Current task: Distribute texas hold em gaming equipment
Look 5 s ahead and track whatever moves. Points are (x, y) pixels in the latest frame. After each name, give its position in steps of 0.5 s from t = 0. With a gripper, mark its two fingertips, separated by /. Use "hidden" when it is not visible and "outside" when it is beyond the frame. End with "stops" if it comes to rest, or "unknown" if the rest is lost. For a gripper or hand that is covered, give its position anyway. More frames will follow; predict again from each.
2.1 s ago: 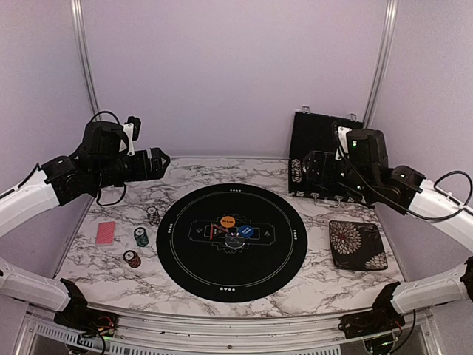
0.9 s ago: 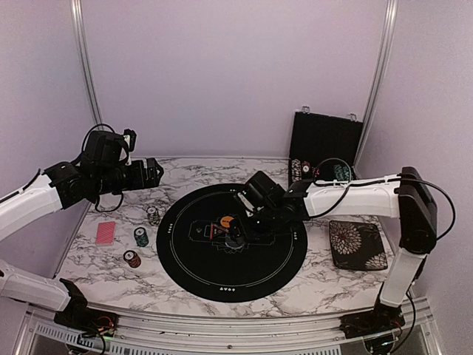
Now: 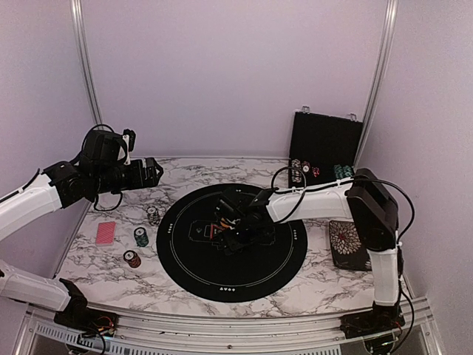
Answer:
clear round dealer button: (235, 241) (235, 241) hidden hidden hidden hidden hidden (231, 277) stops
right gripper: (229, 251)/(225, 240) (232, 249)/(227, 239) (232, 260)/(226, 249) (231, 271)/(225, 260) (230, 281)/(223, 269) (227, 290)/(220, 278) (224, 288)/(216, 275) (230, 250)/(224, 238) (248, 230)/(242, 222) (247, 232)/(241, 224) (246, 235)/(241, 226)

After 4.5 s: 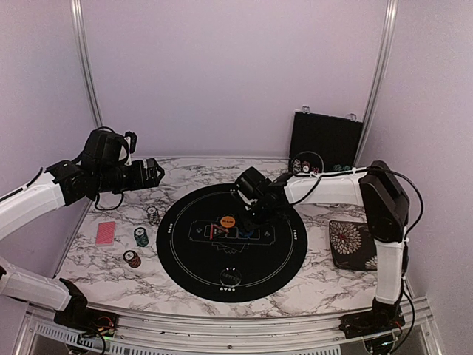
blue small blind button: (246, 231) hidden hidden hidden hidden hidden hidden (184, 231) stops
right gripper: (247, 233)/(241, 224) (246, 235)/(241, 226) (245, 237)/(240, 228) (231, 250)/(226, 241) (204, 248)/(198, 238) (183, 244)/(176, 234) (183, 238)/(176, 228) (188, 229)/(182, 220) (211, 208)/(205, 199) (223, 219)/(217, 212) (227, 227)/(222, 219)

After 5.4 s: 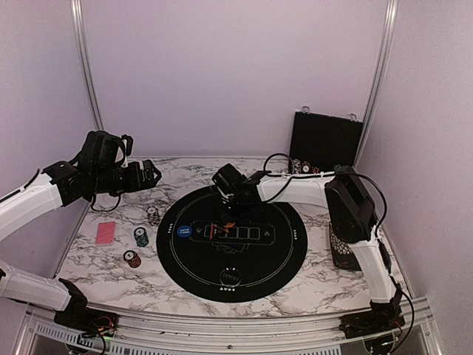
orange big blind button: (228, 222) hidden hidden hidden hidden hidden hidden (284, 233) stops
right gripper: (226, 223)/(220, 216) (226, 226)/(220, 218) (225, 228)/(220, 220) (233, 231)/(229, 223) (251, 235)/(247, 226) (265, 237)/(261, 227) (279, 238)/(276, 228) (269, 236)/(265, 226) (232, 241)/(226, 230) (206, 246)/(200, 236) (214, 237)/(208, 227)

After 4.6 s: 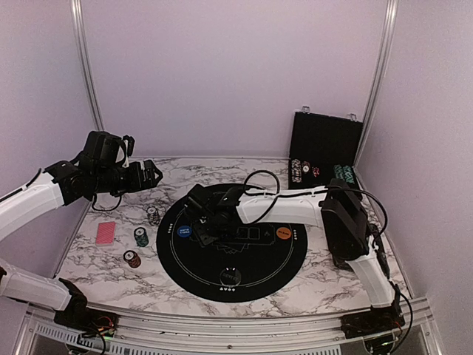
left gripper: (161, 176)/(163, 172) (160, 175)/(162, 172) (160, 175)/(162, 172) (160, 175)/(162, 172) (161, 176)/(162, 172) (161, 176)/(162, 173) (160, 181)/(161, 177) (155, 196)/(158, 191) (153, 203)/(162, 201) (148, 209)/(162, 208) (147, 212)/(160, 212)
right gripper: (203, 246)/(197, 236) (216, 235)/(210, 226) (229, 230)/(224, 221) (243, 225)/(238, 216) (254, 219)/(250, 211) (262, 211)/(258, 203) (258, 193)/(252, 183) (266, 175)/(262, 167) (272, 177)/(267, 169) stops

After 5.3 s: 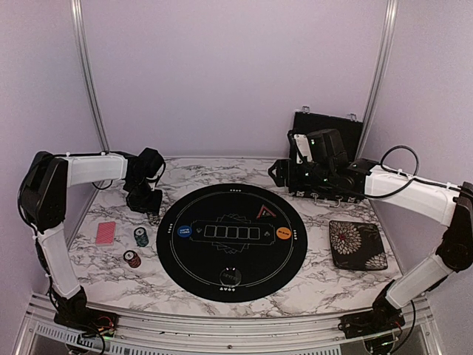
black and white poker chips: (152, 212) (152, 212) (152, 211) (151, 209) (159, 202) (168, 207) (171, 212) (172, 214) stops
left gripper: (147, 213)/(159, 213) (147, 213)/(158, 213) (147, 213)/(158, 213) (146, 210)/(157, 210) (153, 204)/(164, 204) (163, 208)/(174, 208) (166, 213)/(177, 213) (167, 215)/(178, 215) (167, 217)/(178, 217) (166, 215)/(179, 215) (165, 210)/(179, 210)

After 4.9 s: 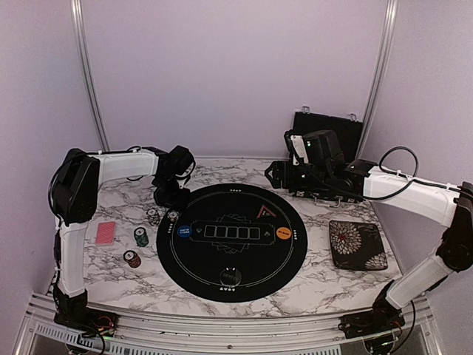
left gripper: (167, 210)/(181, 210) (158, 209)/(172, 209) (149, 208)/(163, 209) (146, 211)/(161, 212) stops

